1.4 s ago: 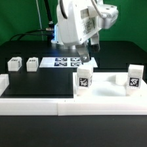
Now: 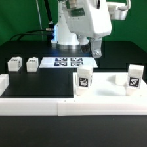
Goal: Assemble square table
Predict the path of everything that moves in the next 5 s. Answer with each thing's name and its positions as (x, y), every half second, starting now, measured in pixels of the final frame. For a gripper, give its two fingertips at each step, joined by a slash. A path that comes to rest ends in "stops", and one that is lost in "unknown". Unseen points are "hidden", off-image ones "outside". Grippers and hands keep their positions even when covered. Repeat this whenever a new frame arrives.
white square tabletop: (110, 90) (110, 90) (110, 90) (110, 90) (110, 90) (110, 90) (110, 90) (109, 90) (109, 90) (103, 87) (95, 84)
white table leg: (85, 81) (85, 81) (85, 81) (85, 81) (85, 81) (85, 81) (85, 81) (84, 81) (84, 81) (80, 79) (78, 76)
white table leg: (135, 80) (135, 80) (135, 80) (135, 80) (135, 80) (135, 80) (135, 80) (134, 81) (134, 81) (128, 78) (121, 74)
gripper: (87, 52)/(95, 56) (82, 54)/(99, 56) (75, 59)/(102, 57) (69, 63)/(96, 61) (67, 82)/(93, 82) (65, 82)/(90, 82) (62, 91)/(86, 90) (72, 91)/(75, 91) (73, 91)/(75, 91) (71, 89)/(73, 89) (59, 88)/(61, 87)

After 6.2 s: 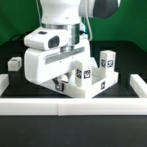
white square tabletop: (79, 81) (78, 80) (79, 79) (77, 80) (92, 82) (85, 83) (77, 82) (76, 82) (81, 86) (78, 89) (85, 89)
white table leg: (83, 74) (92, 72) (100, 70) (100, 69) (119, 70) (114, 68) (108, 65) (107, 62) (106, 65) (96, 67) (102, 67)
white table leg: (107, 64) (104, 61) (101, 60) (93, 59) (101, 59) (88, 58) (78, 57) (74, 55) (68, 62) (57, 67) (62, 67)
gripper: (61, 89)/(62, 88) (66, 90)/(67, 89) (77, 91)/(77, 90) (77, 91)/(76, 90) (111, 94)/(110, 93) (107, 95)/(105, 94) (102, 94)/(100, 93) (106, 89)/(104, 88) (116, 92)/(114, 91) (108, 93)/(106, 93) (118, 92)/(116, 92)

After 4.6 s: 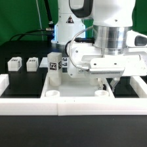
white square tabletop: (77, 89) (87, 89) (97, 89) (101, 89) (100, 89) stops
white table leg: (95, 67) (104, 67) (113, 67) (116, 67) stops
white table leg: (55, 67) (64, 67) (72, 67) (76, 67) stops
gripper: (108, 93)/(106, 93) (123, 93)/(120, 93) (129, 92)/(127, 92) (130, 92)/(127, 92) (127, 94)/(111, 92) (129, 95)/(104, 91) (131, 90)/(105, 86) (117, 55)/(91, 46) (65, 44)/(42, 34) (59, 47)/(41, 36) (47, 54)/(42, 45)

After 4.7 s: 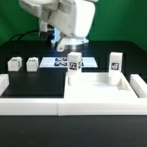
gripper: (57, 49)/(43, 39) (43, 58)/(45, 48) (41, 57)/(51, 49) (27, 56)/(46, 51) (24, 55)/(46, 53) (23, 58)/(43, 56) (28, 61)/(47, 57) (25, 62)/(44, 58) (25, 62)/(44, 58) (23, 61)/(42, 57) (24, 65)/(43, 61)

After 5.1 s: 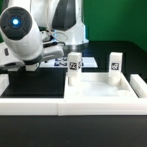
white table leg: (32, 64) (36, 64) (37, 63) (36, 48) (37, 35) (43, 28) (42, 31) (70, 42) (75, 46) (91, 55) (117, 63)
gripper: (25, 66)/(43, 62) (29, 66)/(41, 63) (32, 65)/(40, 63) (29, 50)/(37, 47) (28, 42)/(36, 38) (38, 30)/(48, 26) (36, 31)/(47, 27) (59, 39)/(72, 37) (68, 42)/(81, 41) (85, 53)/(98, 52) (115, 61)/(129, 59)

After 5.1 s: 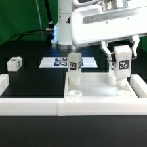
white square tabletop: (99, 89) (99, 89) (99, 89) (99, 89) (99, 89) (103, 89) (108, 88) stops
white table leg: (116, 67) (116, 67) (116, 67) (116, 67) (114, 67) (117, 67) (122, 66) stops
white table leg: (75, 67) (75, 67) (75, 67) (75, 67) (74, 67) (77, 67) (82, 66) stops
white table leg: (122, 65) (123, 67) (125, 70) (126, 72) (126, 77) (129, 78) (135, 77) stops
gripper: (115, 62)/(128, 59) (110, 57)/(124, 55) (119, 61)/(132, 59) (118, 67)/(132, 66) (119, 73)/(132, 72) (125, 74)/(138, 73) (128, 74)/(144, 73) (121, 74)/outside (121, 74)/outside (121, 71)/outside (118, 74)/outside

